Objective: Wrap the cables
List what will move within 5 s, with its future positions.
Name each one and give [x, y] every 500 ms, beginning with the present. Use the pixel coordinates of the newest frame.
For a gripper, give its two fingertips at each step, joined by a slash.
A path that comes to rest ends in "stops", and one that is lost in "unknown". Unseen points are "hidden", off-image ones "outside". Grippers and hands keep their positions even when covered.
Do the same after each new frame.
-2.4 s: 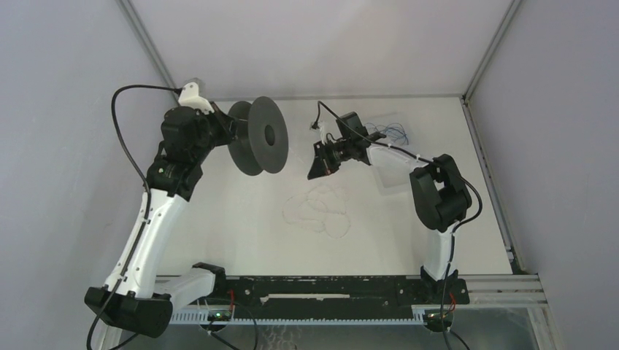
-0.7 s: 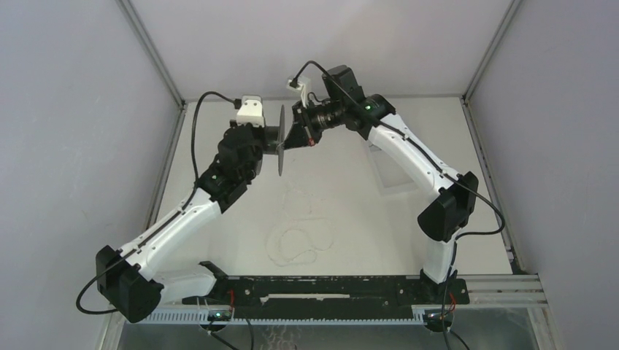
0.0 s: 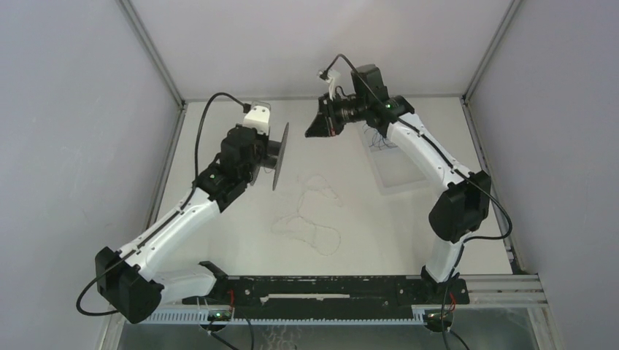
dark grey spool: [272, 155] [258, 146] [259, 148] [258, 149] [256, 147] [250, 144] [242, 140] [236, 133] [244, 141] [253, 146] [254, 145]
robot's left gripper: [260, 132]/[260, 132] [246, 125]/[246, 125] [246, 127]/[246, 127] [245, 128]/[245, 128] [241, 126]/[241, 126] [237, 126]/[237, 126] [221, 122]/[221, 122] [214, 117]/[214, 117] [228, 126]/[228, 126] [235, 129]/[235, 129] [233, 129]/[233, 129]
robot's right gripper: [306, 134]/[307, 133] [303, 164]/[309, 161] [304, 174]/[309, 171] [299, 182]/[305, 176] [294, 190]/[299, 183] [298, 192]/[300, 189] [302, 194]/[302, 194] [299, 203]/[299, 203] [292, 174]/[296, 167] [290, 169]/[294, 161] [287, 172]/[290, 164]

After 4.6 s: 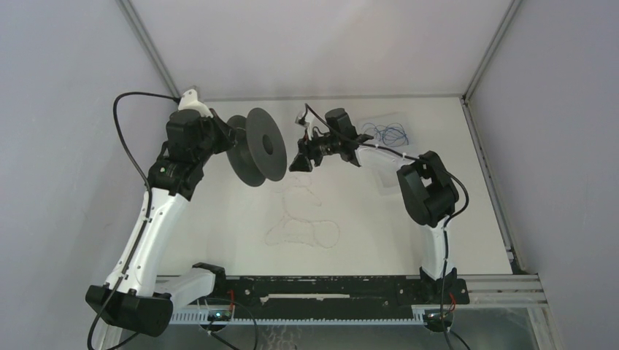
dark grey spool: [256, 147] [253, 144] [246, 139] [242, 135] [253, 140] [262, 148] [263, 154] [263, 159] [257, 156] [254, 155] [249, 152]
thin red and white cable: [303, 219] [303, 219] [303, 223] [301, 240] [301, 244] [303, 238] [307, 226] stops
robot's left gripper: [235, 129]/[235, 129] [232, 127]/[232, 127] [226, 125]/[226, 125] [214, 116]/[214, 116] [236, 123]/[236, 123] [248, 125]/[248, 125] [255, 132]/[255, 132] [255, 136]/[255, 136] [245, 133]/[245, 133] [240, 131]/[240, 131] [236, 130]/[236, 130]
robot's right gripper: [289, 169]/[293, 162] [284, 171]/[288, 163] [277, 172]/[277, 172] [268, 195]/[268, 195] [260, 181]/[260, 181] [271, 150]/[271, 150] [284, 127]/[284, 127] [301, 145]/[306, 142] [298, 166]/[304, 163] [293, 187]/[299, 181] [293, 194]/[298, 187]

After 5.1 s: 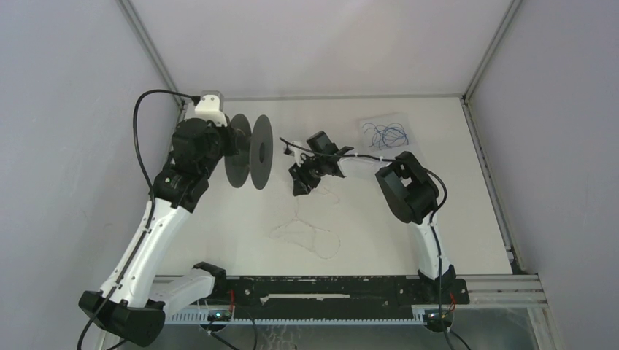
dark grey spool: [249, 152] [244, 146] [241, 140] [245, 141] [251, 147] [258, 152] [270, 162] [275, 159] [268, 145] [265, 140] [262, 134]
thin red and white cable: [309, 222] [304, 229] [298, 236] [305, 211] [317, 176] [326, 147] [326, 154] [324, 180] [322, 201] [321, 213] [321, 213]
robot's left gripper: [235, 129]/[235, 129] [228, 128]/[228, 128] [223, 121]/[223, 121] [221, 110]/[221, 110] [239, 124]/[239, 124] [251, 130]/[251, 130] [268, 148]/[268, 148] [270, 133]/[270, 133] [251, 120]/[251, 120] [247, 117]/[247, 117] [241, 116]/[241, 116]
robot's right gripper: [294, 195]/[298, 188] [304, 195]/[304, 195] [302, 190]/[302, 190] [300, 186]/[300, 186] [318, 133]/[318, 133] [339, 94]/[339, 94] [341, 92]/[341, 92] [335, 123]/[335, 123] [323, 151]/[323, 151] [311, 174]/[312, 171] [321, 162]/[325, 158]

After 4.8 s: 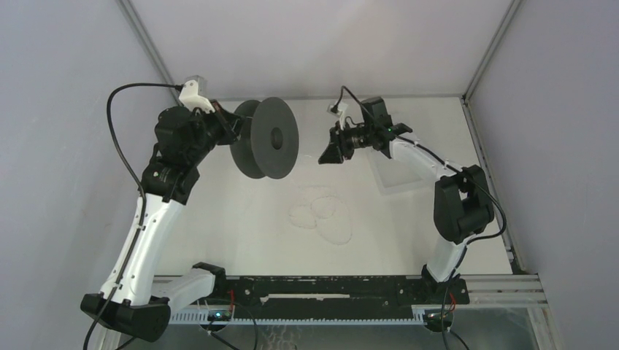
dark grey spool: [264, 137] [256, 128] [247, 125] [227, 117] [201, 108] [198, 103] [220, 105] [238, 113] [242, 116] [241, 116] [233, 114]
thin red and white cable: [321, 213] [321, 215] [322, 211] [325, 203] [343, 204] [363, 199] [367, 214] [346, 221] stops
robot's left gripper: [244, 117]/[244, 117] [232, 110]/[232, 110] [227, 110]/[227, 110] [199, 104]/[199, 104] [171, 99]/[171, 99] [168, 94]/[168, 94] [191, 92]/[191, 92] [210, 96]/[210, 96] [215, 99]/[215, 99] [215, 99]/[215, 99] [208, 98]/[208, 98]
robot's right gripper: [318, 162]/[321, 158] [302, 182]/[308, 175] [295, 190]/[300, 182] [328, 185]/[328, 185] [354, 190]/[354, 190] [385, 183]/[385, 183] [363, 196]/[366, 193] [331, 172]/[339, 160] [289, 184]/[294, 177] [270, 189]/[273, 183] [283, 209]/[283, 209]

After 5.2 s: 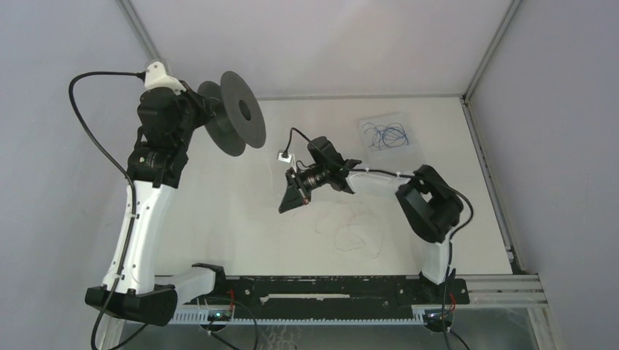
dark grey spool: [231, 113] [247, 126] [266, 141] [274, 152] [273, 150] [270, 143] [267, 149] [268, 159] [251, 156] [208, 135] [201, 128]
thin red and white cable: [346, 225] [345, 221] [344, 216] [345, 213] [347, 213] [349, 214] [350, 213] [351, 213] [354, 211] [363, 206] [390, 212]
robot's left gripper: [206, 98]/[206, 98] [222, 97]/[222, 97] [256, 120]/[256, 120] [271, 130]/[271, 130] [264, 122]/[264, 122] [255, 116]/[255, 116] [258, 132]/[258, 132] [256, 138]/[256, 138] [242, 140]/[242, 140] [182, 121]/[182, 121] [178, 117]/[178, 117]
robot's right gripper: [279, 212]/[279, 212] [273, 183]/[273, 183] [290, 112]/[290, 112] [306, 112]/[306, 112] [310, 151]/[310, 151] [304, 160]/[304, 160] [307, 160]/[307, 160] [312, 175]/[312, 175] [343, 170]/[343, 170] [395, 160]/[395, 160] [429, 174]/[429, 174]

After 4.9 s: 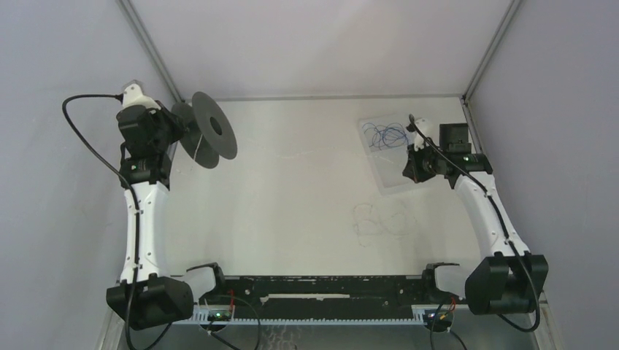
dark grey spool: [204, 130] [193, 126] [212, 124] [235, 135] [241, 147] [242, 154] [243, 154] [247, 157] [263, 169] [271, 175] [273, 177]
thin red and white cable: [377, 210] [420, 218] [422, 224] [386, 220] [380, 219] [372, 219] [372, 218] [372, 213] [389, 199] [393, 189] [391, 187]
robot's left gripper: [180, 117]/[180, 117] [168, 115]/[168, 115] [187, 111]/[187, 111] [217, 119]/[217, 119] [224, 128]/[224, 128] [225, 133]/[225, 133] [227, 136]/[227, 136] [232, 140]/[232, 140] [257, 152]/[257, 152] [264, 157]/[264, 157] [265, 156]/[265, 156]
robot's right gripper: [405, 173]/[405, 173] [474, 186]/[474, 186] [413, 191]/[413, 191] [399, 219]/[406, 207] [333, 200]/[340, 190] [311, 203]/[317, 195] [315, 202]/[321, 195] [318, 200]/[318, 200] [329, 140]/[329, 140] [329, 117]/[329, 117] [329, 113]/[329, 113]

